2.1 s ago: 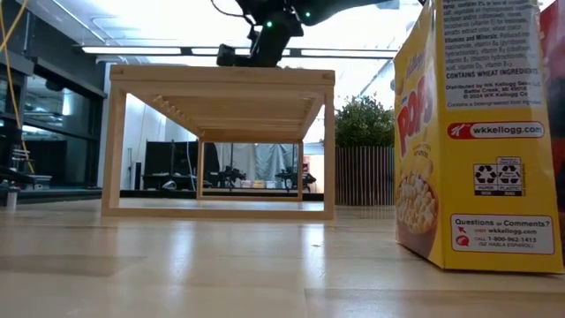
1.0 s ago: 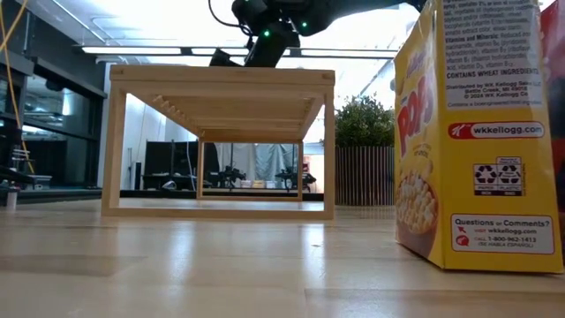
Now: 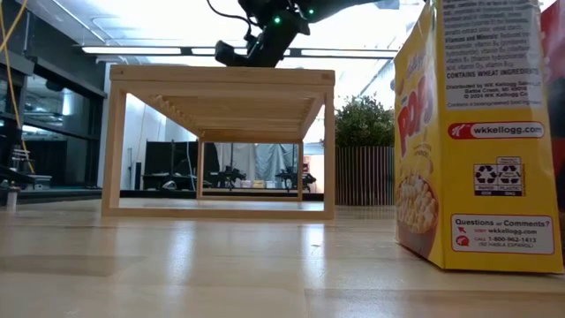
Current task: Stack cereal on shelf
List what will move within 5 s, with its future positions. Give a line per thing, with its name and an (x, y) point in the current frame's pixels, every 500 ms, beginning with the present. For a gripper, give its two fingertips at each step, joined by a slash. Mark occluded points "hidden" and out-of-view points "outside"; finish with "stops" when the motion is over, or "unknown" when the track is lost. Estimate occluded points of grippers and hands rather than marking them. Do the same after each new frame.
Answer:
robot's right gripper: (229, 98)/(248, 107) (239, 84)/(257, 91) (264, 93)/(270, 94) (255, 95)/(256, 95) (252, 99)/(252, 99) (246, 96)/(246, 96) (254, 97)/(254, 97) (248, 87)/(248, 87) (249, 86)/(249, 86) (317, 62)/(317, 62) outside

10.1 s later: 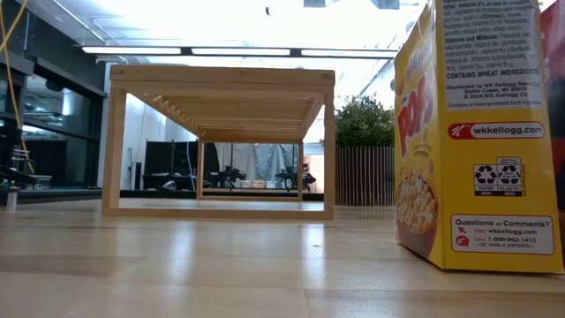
red Froot Loops cereal box: hidden hidden hidden (262, 17) (280, 55) (276, 53) (266, 62) (248, 66) stops
robot's left gripper: outside outside outside outside outside outside outside outside outside outside (220, 56)/(220, 56)
robot's right gripper: outside outside outside (247, 19)/(262, 34) (269, 69)/(283, 77) (270, 68)/(279, 76) (267, 65)/(279, 76) (261, 57)/(273, 69) (303, 84)/(308, 89) (322, 79)/(323, 79) (281, 88)/(281, 88)

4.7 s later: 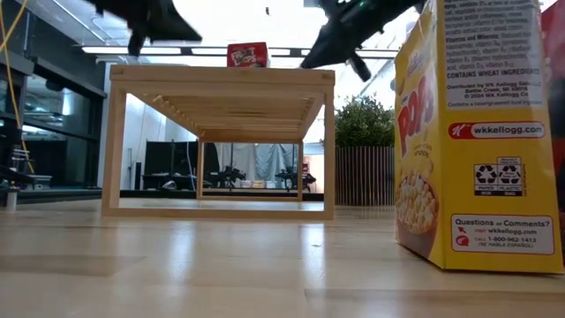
red Froot Loops cereal box: (248, 66) (248, 66) (248, 66) (249, 67) (248, 67) (246, 66) (244, 65) (243, 64) (239, 64) (236, 65) (235, 69)
robot's left gripper: (202, 39)/(202, 39) (230, 72)/(230, 72) (241, 83)/(241, 83) (239, 87)/(239, 87) (240, 90)/(240, 90) (240, 90)/(240, 90) (237, 94)/(237, 93) (236, 94)/(236, 94) (237, 89)/(237, 89) (230, 65)/(230, 65) (225, 76)/(225, 76)
robot's right gripper: (301, 74)/(301, 74) (283, 91)/(283, 91) (275, 81)/(275, 81) (270, 74)/(270, 74) (280, 87)/(280, 87) (266, 86)/(266, 86) (262, 89)/(262, 90) (256, 84)/(256, 84) (257, 84)/(257, 84) (253, 73)/(253, 73) (251, 70)/(251, 70)

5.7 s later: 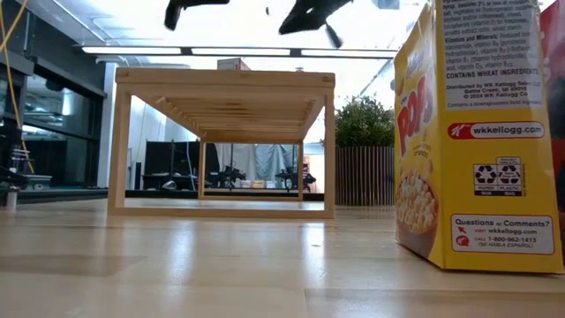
red Froot Loops cereal box: (235, 73) (235, 73) (235, 73) (235, 73) (235, 73) (231, 73) (228, 73) (215, 66) (192, 51) (187, 47) (199, 48)
robot's left gripper: (228, 1)/outside outside outside (236, 44)/(259, 29) (228, 68)/(255, 61) (228, 88)/(256, 80) (228, 96)/(253, 91) (229, 79)/(243, 75) (173, 8)/(188, 4) (196, 49)/(210, 46) (192, 45)/(207, 43)
robot's right gripper: (276, 38)/(276, 38) (324, 21)/(324, 21) (325, 22)/(325, 22) (327, 23)/(327, 23) (327, 23)/(327, 23) (327, 23)/(327, 23) (327, 23)/(327, 23) (326, 25)/(326, 25) (325, 33)/(325, 33) stops

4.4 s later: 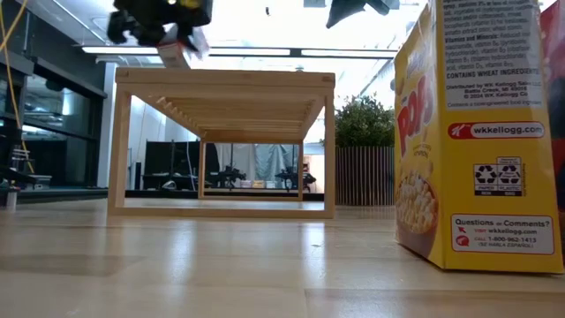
red Froot Loops cereal box: (184, 48) (200, 42) (198, 68) hidden hidden hidden hidden (199, 69) stops
robot's left gripper: (182, 50)/(198, 47) (200, 40)/(215, 38) (198, 67)/(213, 66) (197, 76)/(213, 77) (201, 85)/(217, 86) (206, 83)/(221, 84) (203, 77)/(218, 77) (200, 80)/(222, 79) (205, 81)/(228, 79) (198, 67)/(221, 64) (189, 45)/(210, 37)

